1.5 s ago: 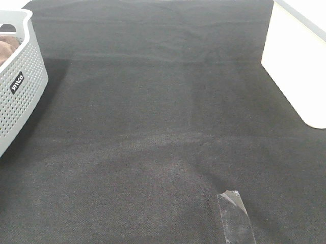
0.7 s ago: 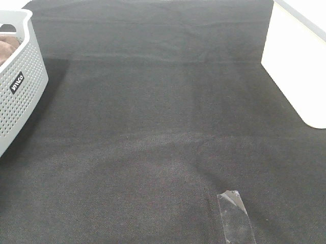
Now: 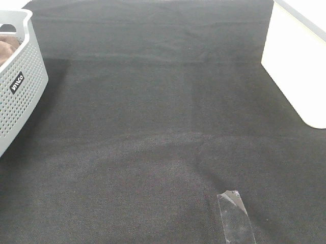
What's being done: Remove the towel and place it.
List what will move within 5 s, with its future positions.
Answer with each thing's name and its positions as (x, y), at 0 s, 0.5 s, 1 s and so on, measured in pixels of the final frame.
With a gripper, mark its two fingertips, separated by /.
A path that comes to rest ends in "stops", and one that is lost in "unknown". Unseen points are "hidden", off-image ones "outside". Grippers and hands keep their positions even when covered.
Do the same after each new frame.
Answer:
brown towel: (7, 48) (9, 38) (10, 28) (48, 45) (83, 59) (88, 55) (87, 56) (90, 60) (92, 65) (96, 64) (115, 40)
right gripper: outside outside outside outside (206, 78)/(224, 49) (156, 75)/(168, 46) (125, 85)/(141, 53) (128, 83)/(139, 61) (131, 81)/(137, 70) (140, 74)/(142, 71) outside

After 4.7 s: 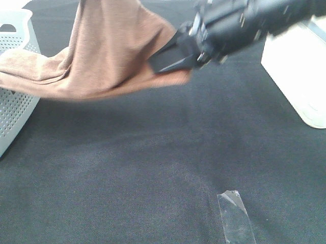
brown towel: (98, 56) (126, 35) (190, 59) (174, 52) (158, 44) (140, 37) (153, 35) (164, 37) (163, 37) (159, 36) (155, 41)

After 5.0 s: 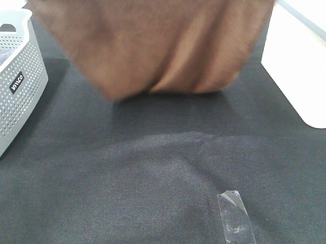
brown towel: (155, 41) (159, 59) (159, 101) (159, 144) (159, 173) (157, 176) (156, 179) (158, 178) stops
left gripper: outside (18, 48)/(15, 53) (12, 118)/(10, 122) (7, 192)/(5, 196) (3, 237)/(1, 240) outside outside outside outside outside outside
right gripper: outside (278, 26)/(280, 30) (285, 100)/(288, 103) (292, 178)/(296, 181) (296, 228)/(301, 231) outside outside outside outside outside outside

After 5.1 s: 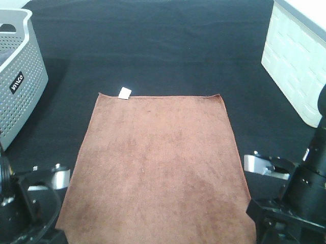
left gripper: outside (86, 197)/(23, 189) (82, 113)/(38, 106) (89, 104)/(51, 99) (97, 105)/(64, 105) (107, 104)/(77, 107) (113, 104)/(84, 108) (118, 105)/(93, 108) (120, 107)/(107, 107) (113, 105)/(110, 105) (111, 104)/(109, 104)
right gripper: outside (243, 167)/(285, 164) (263, 92)/(307, 96) (239, 94)/(281, 98) (219, 85)/(253, 92) (213, 94)/(246, 101) (205, 98)/(236, 103) (200, 101)/(225, 102) (204, 104)/(216, 102) (207, 104)/(209, 103) (207, 103)/(209, 102)

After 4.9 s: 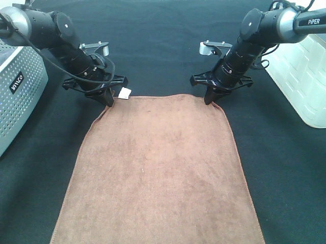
brown towel: (159, 178) (158, 176) (158, 167) (159, 155) (160, 152) (161, 152) (161, 156) (161, 159) (161, 162) stops
left gripper: (112, 106)/(109, 106) (108, 92)/(106, 92) (107, 69)/(104, 69) (107, 41)/(104, 41) (109, 39)/(107, 39) (111, 41)/(109, 41) (114, 51)/(111, 51) (115, 61)/(113, 61) (117, 63)/(111, 64) (120, 61)/(110, 64) (108, 30)/(81, 28)
right gripper: (207, 104)/(209, 103) (205, 99)/(208, 99) (209, 71)/(212, 71) (207, 44)/(210, 43) (211, 41)/(213, 41) (212, 42)/(214, 42) (211, 50)/(213, 50) (210, 61)/(213, 61) (210, 61)/(214, 62) (208, 56)/(215, 59) (215, 25)/(238, 27)

